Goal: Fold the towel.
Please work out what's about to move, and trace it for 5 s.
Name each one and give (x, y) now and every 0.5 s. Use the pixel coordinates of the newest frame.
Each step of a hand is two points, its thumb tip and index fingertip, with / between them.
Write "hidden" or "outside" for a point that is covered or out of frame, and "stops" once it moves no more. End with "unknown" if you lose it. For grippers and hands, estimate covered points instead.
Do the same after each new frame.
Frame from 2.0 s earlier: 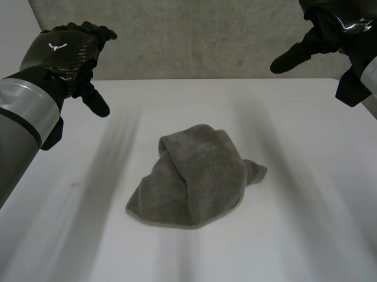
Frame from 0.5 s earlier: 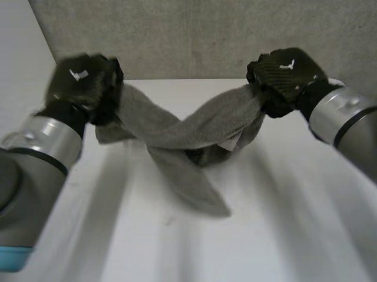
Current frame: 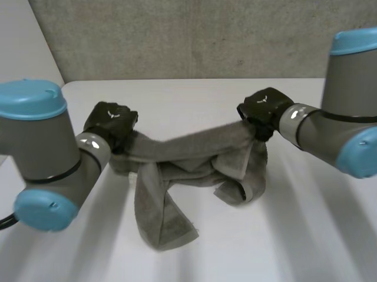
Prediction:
gray towel: (193, 170) (188, 161) (184, 152) (185, 149) (172, 143) (163, 140) (160, 140) (153, 134) (183, 148) (195, 64) (195, 87)
left robot hand: (121, 147)/(135, 120) (117, 156)/(129, 128) (113, 166)/(123, 136) (106, 147)/(118, 113) (105, 125)/(119, 87) (102, 115)/(117, 76) (97, 114)/(111, 75) (94, 114)/(107, 76) (106, 133)/(117, 103) (84, 61)/(89, 40) (101, 120)/(110, 84)
right robot hand: (258, 135)/(241, 114) (264, 147)/(244, 117) (271, 159)/(247, 121) (274, 187)/(264, 148) (245, 193)/(237, 156) (222, 189)/(214, 156) (209, 184)/(201, 155) (217, 142)/(213, 122) (259, 131)/(251, 110) outside (280, 113)/(271, 84)

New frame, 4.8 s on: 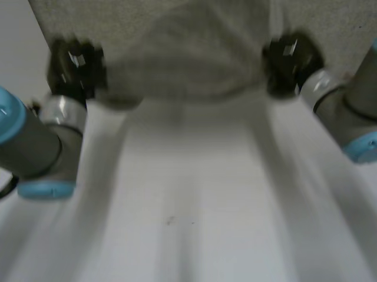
gray towel: (194, 56) (197, 133) (198, 161) (200, 161) (201, 161) (207, 153) (210, 164) (192, 94) (200, 121) (209, 150) (211, 150)
left robot hand: (96, 94)/(101, 63) (108, 160)/(123, 116) (111, 190)/(128, 148) (109, 200)/(124, 168) (107, 210)/(120, 189) (82, 180)/(98, 154) (88, 168)/(103, 145) (81, 95)/(90, 70) (93, 132)/(102, 104) (99, 152)/(111, 124) (99, 152)/(112, 123)
right robot hand: (275, 92)/(266, 59) (288, 146)/(278, 122) (292, 167)/(281, 147) (291, 170)/(280, 149) (291, 172)/(279, 152) (307, 156)/(295, 135) (308, 156)/(295, 138) (301, 101)/(288, 77) (288, 137)/(274, 119) (313, 180)/(301, 150) (312, 194)/(303, 161)

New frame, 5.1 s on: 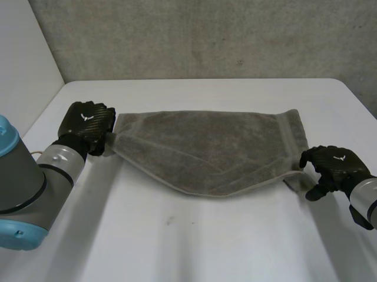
gray towel: (211, 150) (208, 149) (213, 166) (205, 99) (195, 94) (195, 151) (206, 170) (201, 163) (201, 163) (201, 163) (212, 165)
left robot hand: (99, 152)/(112, 123) (87, 170)/(101, 144) (76, 173)/(92, 147) (58, 70)/(68, 57) (72, 89)/(80, 75) (84, 187)/(99, 161) (72, 179)/(89, 153) (100, 143)/(110, 119) (96, 150)/(107, 107) (98, 160)/(110, 102) (99, 164)/(110, 106)
right robot hand: (310, 196)/(302, 164) (346, 158)/(333, 128) (364, 137)/(345, 109) outside outside (316, 170)/(293, 146) (340, 160)/(316, 136) (292, 139)/(281, 120) (305, 157)/(291, 128) (312, 176)/(298, 146) (310, 184)/(299, 160)

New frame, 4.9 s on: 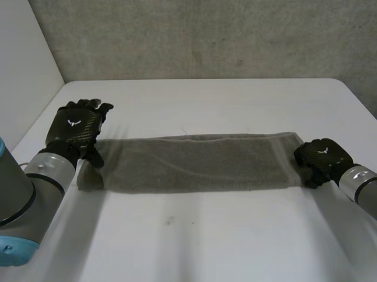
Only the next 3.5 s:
gray towel: (201, 163) (254, 170) (224, 167) (217, 171) (217, 171) (207, 172) (197, 173) (191, 173)
left robot hand: (100, 164)/(111, 106) (98, 163)/(109, 105) (100, 162)/(111, 102) (149, 155)/(168, 95) (171, 203)/(187, 155) (173, 197)/(185, 148) (175, 190)/(184, 141) (176, 186)/(183, 136)
right robot hand: (310, 184)/(299, 160) outside (188, 169)/(173, 144) (245, 171)/(227, 125) (286, 186)/(274, 163) (261, 184)/(249, 154) (236, 182)/(224, 145) (221, 182)/(209, 139)

